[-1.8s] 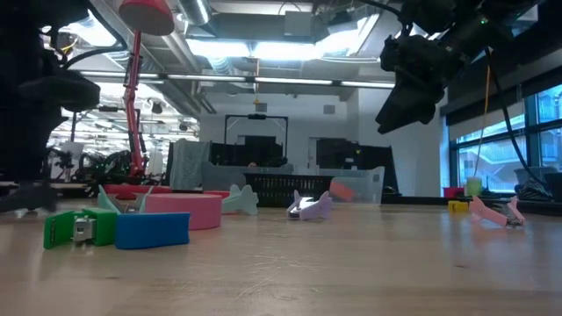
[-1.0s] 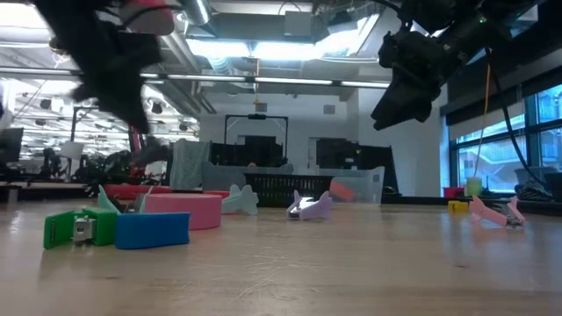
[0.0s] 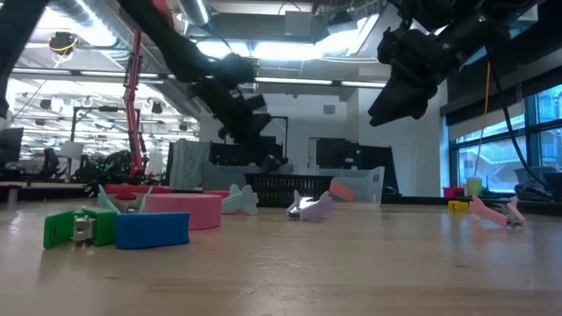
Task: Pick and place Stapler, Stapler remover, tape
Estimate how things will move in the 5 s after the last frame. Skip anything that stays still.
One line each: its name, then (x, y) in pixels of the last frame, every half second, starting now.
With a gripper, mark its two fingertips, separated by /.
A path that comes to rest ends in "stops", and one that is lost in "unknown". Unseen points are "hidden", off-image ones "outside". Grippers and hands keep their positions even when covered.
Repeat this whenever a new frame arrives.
green stapler: (81, 227) (81, 227) (81, 227) (81, 227) (81, 227) (81, 227) (81, 227) (89, 227) (130, 192) (241, 128) (262, 124)
robot's left gripper: (266, 154)/(266, 154) (268, 175)/(268, 175) (253, 166)/(258, 167) (240, 128)/(244, 123) (204, 148)/(205, 137) (154, 101)/(118, 90) (120, 173)/(65, 171) (107, 232)/(56, 237) (82, 226)/(68, 227) (238, 132)/(236, 134) (259, 132)/(260, 133)
robot's right gripper: (371, 116)/(372, 126) (374, 120)/(375, 129) (381, 126)/(381, 134) (385, 124)/(384, 133) (385, 122)/(385, 133) (379, 117)/(379, 128) (379, 117)/(379, 128) (379, 117)/(379, 128) (379, 117)/(379, 128) (374, 112)/(374, 124) (375, 113)/(375, 124)

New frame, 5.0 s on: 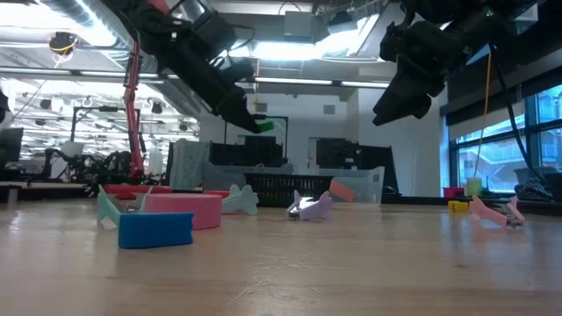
green stapler: (262, 124) (272, 162) hidden hidden hidden hidden hidden hidden hidden hidden hidden
red tape roll: (220, 202) (220, 202) (220, 202) (220, 202) (220, 202) (220, 202) (220, 202) (220, 202) (222, 194) (229, 154) (254, 66)
robot's left gripper: (259, 132)/(260, 133) (267, 168)/(267, 168) (287, 186)/(287, 186) (277, 192)/(276, 192) (277, 186)/(271, 193) (279, 154)/(276, 158) (221, 175)/(219, 175) (232, 179)/(233, 176) (224, 205)/(224, 205) (209, 183)/(208, 183) (288, 35)/(288, 33)
robot's right gripper: (375, 113)/(375, 124) (373, 112)/(373, 123) (377, 116)/(376, 126) (377, 116)/(376, 126) (377, 116)/(376, 126) (381, 121)/(381, 130) (386, 124)/(386, 134) (381, 120)/(381, 130) (382, 120)/(381, 130) (389, 126)/(388, 136) (375, 96)/(370, 108)

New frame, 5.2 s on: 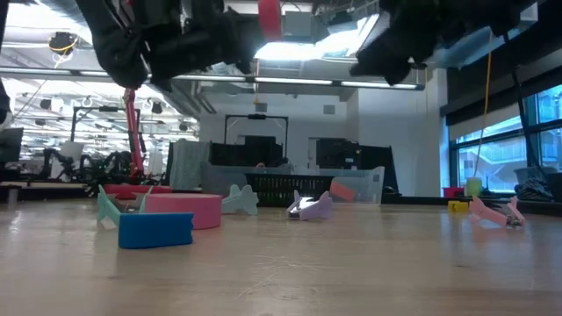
red tape roll: (270, 18) (308, 32) (316, 35) (315, 41) (317, 39) (324, 25) (342, 47) (360, 107) (350, 153) (361, 188) (358, 190)
robot's left gripper: (284, 25)/(283, 23) (318, 37)/(318, 35) (327, 37)/(327, 36) (327, 48)/(327, 47) (328, 44)/(328, 43) (335, 30)/(335, 28) (328, 72)/(332, 68) (300, 87)/(308, 79) (294, 80)/(301, 68) stops
robot's right gripper: (357, 58)/(350, 73) (338, 17)/(333, 32) (327, 20)/(324, 32) (323, 39)/(323, 46) (320, 28)/(321, 38) (318, 22)/(318, 25) (346, 43)/(347, 43) (355, 115)/(356, 116) (345, 157)/(346, 158) (355, 188)/(356, 188) (352, 183)/(359, 186)

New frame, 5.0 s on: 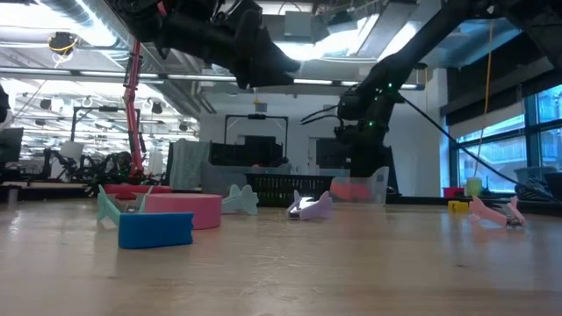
yellow stapler: (458, 206) (458, 206) (458, 206) (458, 206) (458, 206) (461, 206) (460, 206) (463, 203) (380, 156) (315, 133) hidden
robot's left gripper: (294, 81)/(300, 69) (277, 90)/(283, 79) (235, 89)/(237, 73) (230, 87)/(232, 68) (239, 63)/(242, 42) (238, 67)/(241, 46) stops
robot's right gripper: (352, 181)/(359, 185) (356, 119)/(359, 126) (428, 127)/(426, 140) (428, 151)/(440, 154) (439, 193)/(462, 193) (451, 213)/(473, 209) (451, 212)/(466, 210) (460, 209)/(465, 208) (365, 162)/(368, 164) (308, 139)/(310, 141) (302, 194)/(304, 194)

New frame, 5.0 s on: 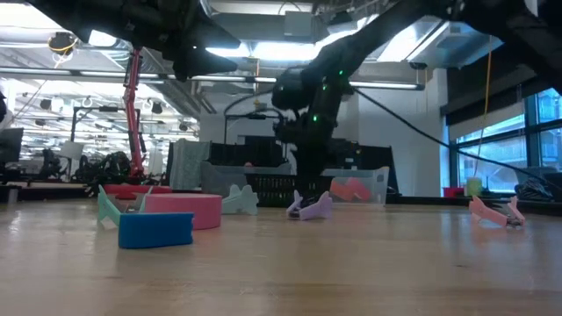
pale mint staple remover: (239, 201) (239, 201) (239, 201) (239, 201) (239, 201) (241, 201) (241, 200) (255, 135) (251, 133) (250, 154) hidden
robot's left gripper: (238, 68)/(242, 48) (237, 68)/(242, 48) (234, 77)/(238, 58) (226, 130)/(229, 117) (228, 179)/(236, 171) (231, 206)/(240, 200) (246, 196)/(247, 195) (257, 128)/(257, 128) (249, 122)/(249, 122) (255, 164)/(255, 164) (250, 179)/(251, 180)
robot's right gripper: (301, 191)/(303, 192) (302, 197)/(310, 198) (297, 116)/(307, 117) (384, 81)/(394, 82) (409, 114)/(420, 109) (407, 113)/(418, 107) (406, 112)/(418, 106) (405, 112)/(417, 106) (400, 112)/(412, 106) stops

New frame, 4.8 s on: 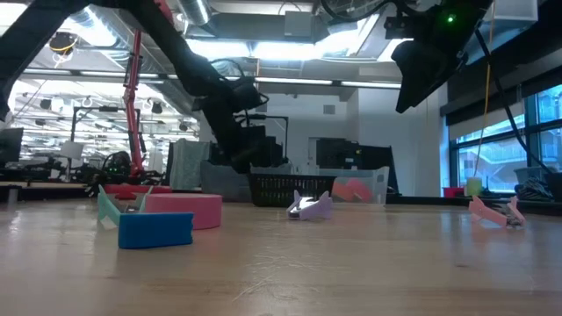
pink tape roll: (183, 212) (183, 212) (183, 212) (183, 212) (183, 212) (183, 212) (185, 197) (248, 94) (290, 35) (293, 39) (292, 39)
robot's left gripper: (249, 180)/(249, 180) (244, 181)/(246, 184) (256, 104)/(260, 101) (250, 22)/(247, 5) (206, 100)/(199, 86) (187, 188)/(183, 179) (196, 222)/(195, 220) (260, 105)/(260, 103) (307, 32)/(306, 30) (305, 45)/(304, 43) (305, 43)/(304, 41)
robot's right gripper: (399, 112)/(412, 106) (399, 112)/(412, 106) (403, 113)/(415, 106) (412, 109)/(423, 104) (407, 100)/(412, 100) (402, 99)/(407, 99) (402, 99)/(407, 99) (401, 98)/(406, 99) (387, 87)/(390, 90) (337, 26)/(338, 42) (301, 33)/(308, 51)

